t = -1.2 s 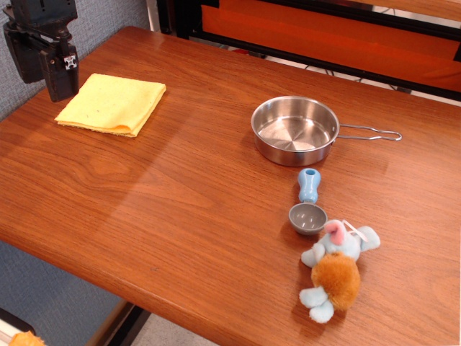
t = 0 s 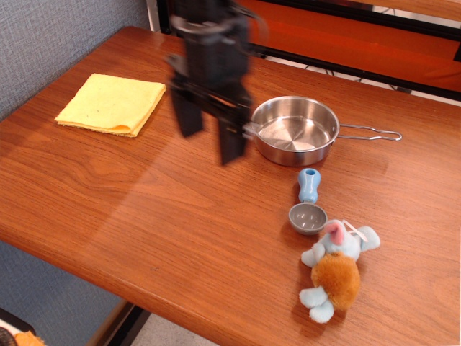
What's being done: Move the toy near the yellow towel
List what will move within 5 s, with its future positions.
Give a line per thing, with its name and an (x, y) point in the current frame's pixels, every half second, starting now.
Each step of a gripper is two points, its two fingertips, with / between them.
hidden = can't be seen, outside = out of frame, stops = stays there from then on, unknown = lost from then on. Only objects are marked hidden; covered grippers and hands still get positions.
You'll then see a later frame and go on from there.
blue and brown plush toy: (336, 270) (336, 270) (336, 270) (328, 268) (290, 250) (217, 210) (145, 171) (110, 168) (89, 162) stops
black robot gripper: (192, 133)/(230, 161) (272, 204)/(322, 245) (309, 254)/(363, 306) (296, 271)/(337, 309) (264, 266)/(289, 285) (199, 227)/(216, 238) (133, 188)/(143, 190) (95, 185)/(107, 188) (64, 177)/(90, 184) (91, 152)/(132, 169) (148, 122)/(194, 149)

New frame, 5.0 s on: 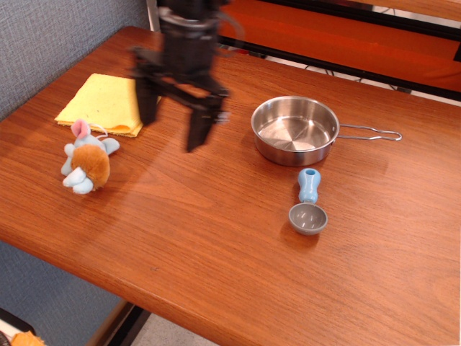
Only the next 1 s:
black robot gripper: (148, 122)/(194, 149) (203, 148)/(246, 179) (215, 151)/(258, 183)

